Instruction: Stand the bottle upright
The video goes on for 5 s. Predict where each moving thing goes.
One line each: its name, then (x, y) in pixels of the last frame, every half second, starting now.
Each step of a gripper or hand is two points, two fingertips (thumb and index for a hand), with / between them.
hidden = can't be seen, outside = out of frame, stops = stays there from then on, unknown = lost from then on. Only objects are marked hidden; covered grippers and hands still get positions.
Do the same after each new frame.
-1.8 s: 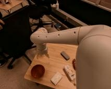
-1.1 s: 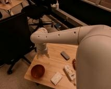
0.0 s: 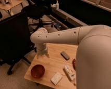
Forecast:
human hand: outside (13, 15)/(12, 17) outside outside (46, 2)/(44, 5) (47, 3)/(44, 6) stops
robot's right gripper: (39, 58)/(50, 57) (43, 59)/(53, 56) (59, 65)/(69, 61) (67, 71)/(78, 68) (74, 75)/(85, 71) (73, 81)/(83, 78) (74, 83)/(84, 79) (73, 84)/(84, 80) (75, 86)/(85, 81) (74, 84)/(84, 80) (73, 85)/(83, 81)

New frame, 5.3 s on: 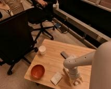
clear plastic bottle with white label: (70, 74) (68, 74) stops
human hand: (47, 3)/(45, 7) (46, 3)/(43, 6) (45, 3)/(42, 6) outside outside outside (13, 15)/(11, 17) outside outside outside outside
robot's right gripper: (73, 85)/(83, 81) (75, 85)/(82, 83) (77, 85)/(82, 83) (74, 85)/(84, 81) (71, 73)/(84, 71) (71, 70)/(84, 69) (68, 71)/(80, 66) (69, 72)/(76, 61) (70, 71)/(75, 59) (69, 72)/(72, 59) (74, 74)/(75, 61)

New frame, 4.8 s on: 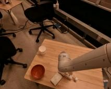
clear plastic bottle with white label: (67, 74) (67, 74) (67, 74) (67, 74) (67, 74) (67, 74) (67, 74) (67, 73) (68, 73) (66, 71) (64, 70)
robot's right gripper: (71, 73)/(72, 60) (76, 75)/(79, 62) (77, 77)/(80, 64) (78, 81)/(80, 68) (77, 82)/(78, 68) (77, 83)/(78, 69) (75, 84)/(77, 71) (75, 79)/(76, 73) (77, 78)/(77, 73) (76, 74)/(76, 69) (73, 73)/(73, 67)

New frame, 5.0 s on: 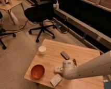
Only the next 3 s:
clear plastic bottle with white label: (64, 70) (64, 66) (65, 64) (65, 64) (65, 62) (66, 61) (66, 61)
robot's right gripper: (73, 73)/(73, 67) (73, 70)/(73, 64) (73, 68)/(73, 63) (73, 68)/(74, 63) (73, 66)/(74, 61) (71, 65)/(72, 60) (71, 64)/(72, 58)

